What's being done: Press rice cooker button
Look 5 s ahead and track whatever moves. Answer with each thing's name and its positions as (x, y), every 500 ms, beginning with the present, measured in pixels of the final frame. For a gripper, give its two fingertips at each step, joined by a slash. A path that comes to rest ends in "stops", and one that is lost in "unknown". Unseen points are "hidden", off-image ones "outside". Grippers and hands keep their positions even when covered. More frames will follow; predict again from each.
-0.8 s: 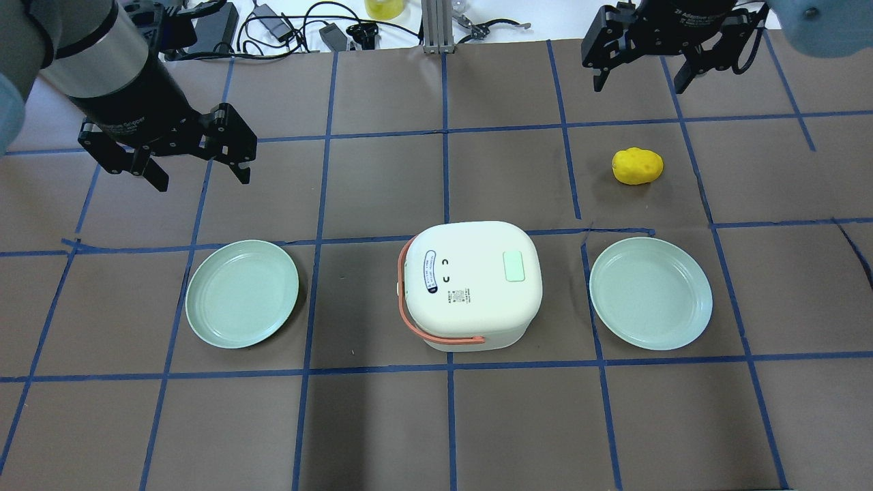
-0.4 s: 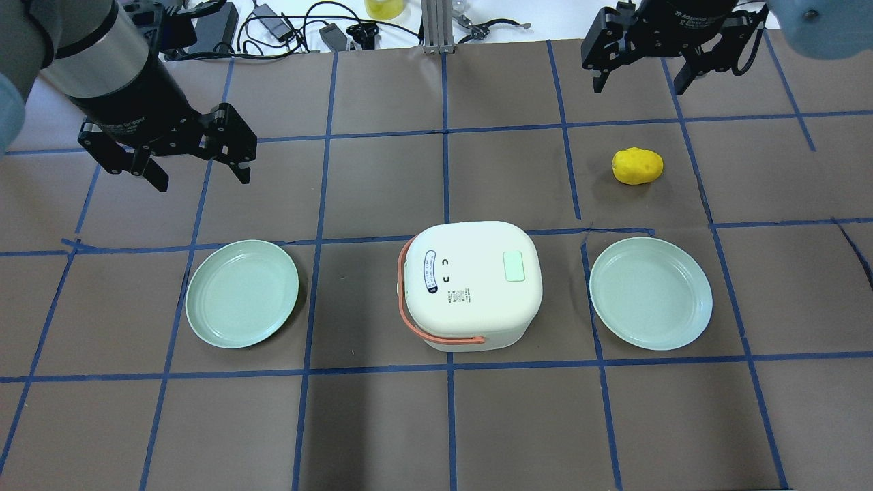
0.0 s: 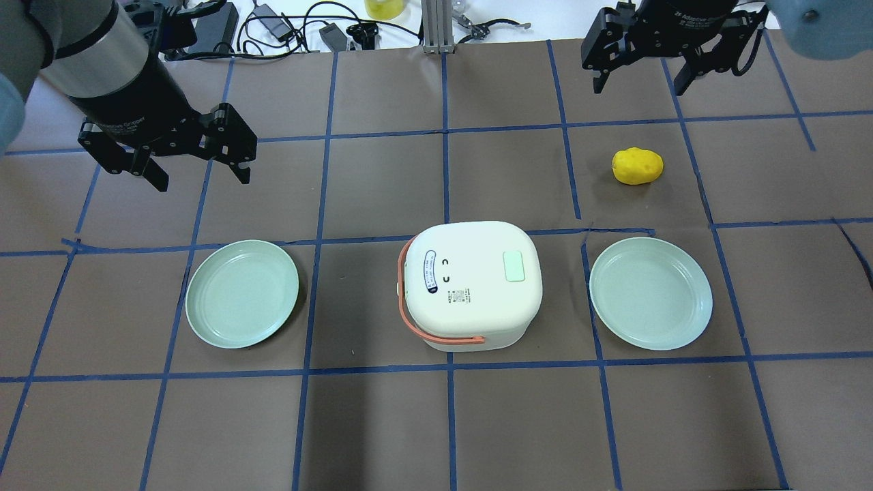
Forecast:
white rice cooker lid: (472, 280) (472, 280) (472, 280) (472, 280) (472, 280) (472, 280) (472, 280) (472, 279) (473, 278) (473, 277) (461, 265)
robot's right gripper: (600, 86)/(675, 89) (600, 86)/(675, 89) (600, 87)/(675, 89) (600, 87)/(675, 90) (600, 90)/(672, 92) (580, 151)/(623, 152) (554, 217)/(554, 217) (527, 255)/(527, 255) (518, 265)/(518, 265) (518, 262)/(518, 262) (519, 198)/(564, 197)

